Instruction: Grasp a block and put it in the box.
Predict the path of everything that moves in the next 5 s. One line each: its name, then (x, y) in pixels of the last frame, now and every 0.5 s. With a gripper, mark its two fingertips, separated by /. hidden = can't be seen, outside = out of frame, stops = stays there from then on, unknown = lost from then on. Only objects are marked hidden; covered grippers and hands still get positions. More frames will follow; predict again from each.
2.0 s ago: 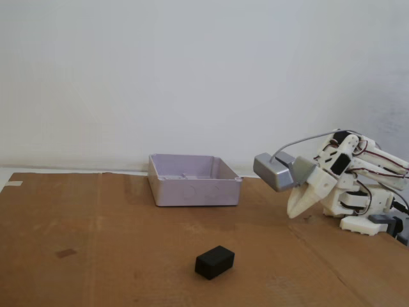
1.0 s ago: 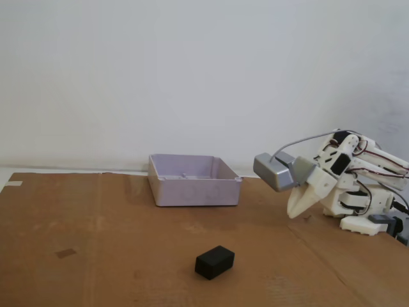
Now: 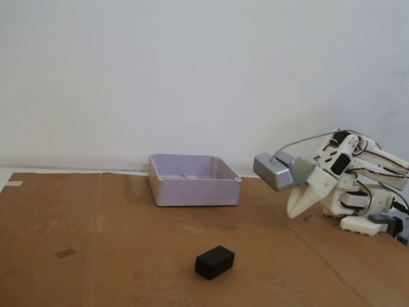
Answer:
gripper: (288, 215)/(288, 215) (288, 215)/(288, 215) (288, 215)/(288, 215) (287, 214)/(287, 214) (277, 211)/(277, 211) (273, 197)/(273, 197) (267, 185)/(267, 185) (261, 187)/(261, 187) (247, 195)/(247, 195) (237, 207)/(237, 207) (225, 211)/(224, 211)

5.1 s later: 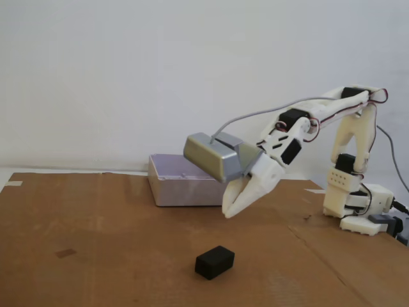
gripper: (224, 213)/(224, 213) (219, 223)/(219, 223) (221, 229)/(221, 229) (219, 233)/(219, 233) (213, 229)/(213, 229) (217, 233)/(195, 218) (228, 240)/(203, 222) (235, 248)/(211, 232) (232, 265)/(206, 253) (226, 274)/(200, 264) (214, 267)/(186, 255)

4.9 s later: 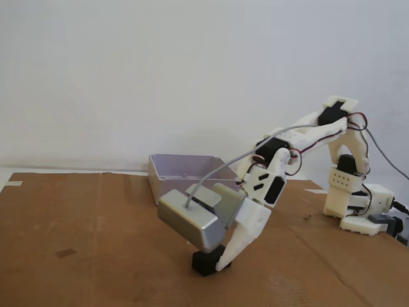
black block: (212, 260) (211, 260) (210, 260) (210, 260) (210, 260) (209, 260) (209, 260) (209, 260) (208, 260) (207, 256) (204, 244)
gripper: (215, 268)/(187, 256) (217, 267)/(188, 257) (218, 268)/(190, 258) (219, 271)/(190, 263) (219, 271)/(190, 263) (218, 273)/(201, 268) (217, 272)/(206, 268) (216, 271)/(205, 267) (216, 271)/(205, 267) (215, 268)/(204, 265) (212, 256)/(201, 250)

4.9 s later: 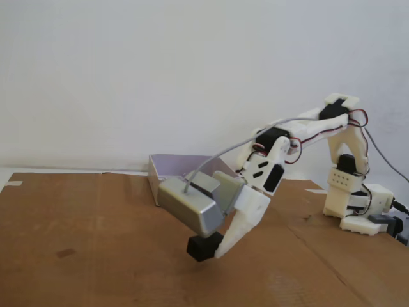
black block: (206, 246) (198, 238) (189, 219) (181, 201) (172, 182) (171, 149) (171, 121) (180, 118) (190, 131) (194, 150) (197, 166)
gripper: (213, 256)/(201, 251) (204, 249)/(193, 243) (196, 239)/(184, 232) (185, 229)/(174, 222) (174, 191)/(164, 180) (170, 156)/(162, 144) (170, 122)/(163, 109) (170, 114)/(165, 103) (190, 133)/(183, 124) (201, 164)/(193, 157) (195, 170)/(188, 162)

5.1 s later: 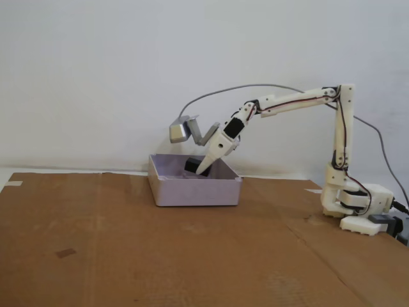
black block: (197, 167) (190, 164) (192, 175) (191, 177) (191, 180) stops
gripper: (195, 171)/(187, 163) (188, 168)/(181, 159) (190, 179)/(182, 171) (188, 183)/(181, 174) (188, 183)/(181, 175) (189, 188)/(182, 180) (189, 188)/(178, 176) (189, 188)/(172, 169) (189, 189)/(166, 165) (178, 174)/(157, 146) (167, 152)/(150, 121)

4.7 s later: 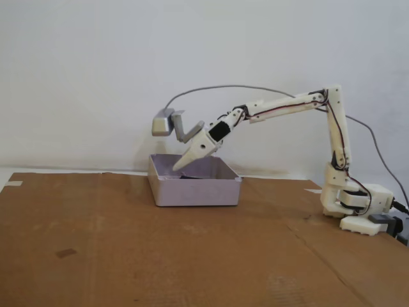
gripper: (174, 165)/(154, 137) (162, 144)/(146, 111) (158, 147)/(143, 117) (158, 147)/(157, 146) (157, 148)/(157, 147) (157, 143)/(157, 143) (176, 140)/(176, 140) (196, 145)/(196, 145) (217, 146)/(217, 146) (231, 148)/(231, 148) (242, 152)/(241, 152)

